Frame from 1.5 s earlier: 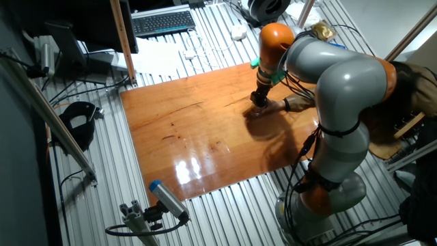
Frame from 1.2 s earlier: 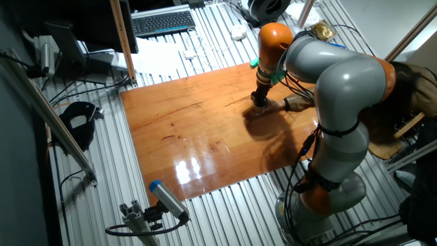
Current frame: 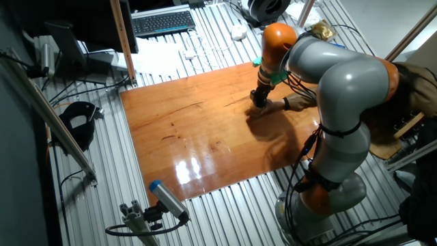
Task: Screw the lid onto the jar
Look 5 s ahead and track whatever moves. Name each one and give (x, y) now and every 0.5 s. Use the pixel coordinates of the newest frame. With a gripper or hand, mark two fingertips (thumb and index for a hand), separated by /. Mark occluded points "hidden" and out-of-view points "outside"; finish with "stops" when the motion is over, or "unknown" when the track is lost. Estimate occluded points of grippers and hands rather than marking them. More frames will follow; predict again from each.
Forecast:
gripper: (254, 101)/(263, 96) (254, 101)/(263, 96) (255, 101)/(263, 95) (255, 101)/(263, 95) (254, 101)/(263, 97) (253, 101)/(263, 99) (253, 101)/(264, 101) (253, 100)/(264, 102) (252, 99)/(263, 102) (251, 97)/(266, 101) (250, 92)/(267, 95)

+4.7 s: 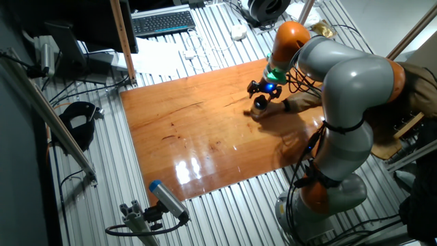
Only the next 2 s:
black lid: (260, 103) (261, 102) (262, 101) (265, 98) (267, 96)
clear jar: (258, 109) (259, 108) (260, 107) (264, 105) (266, 103)
hand on the right: (256, 105)/(250, 113) (257, 104)/(250, 113) (259, 103)/(253, 112) (263, 101)/(258, 112) (265, 100)/(262, 111)
gripper: (250, 96)/(267, 100) (249, 88)/(265, 90) (249, 86)/(258, 85) (252, 87)/(254, 86) (252, 88)/(252, 88)

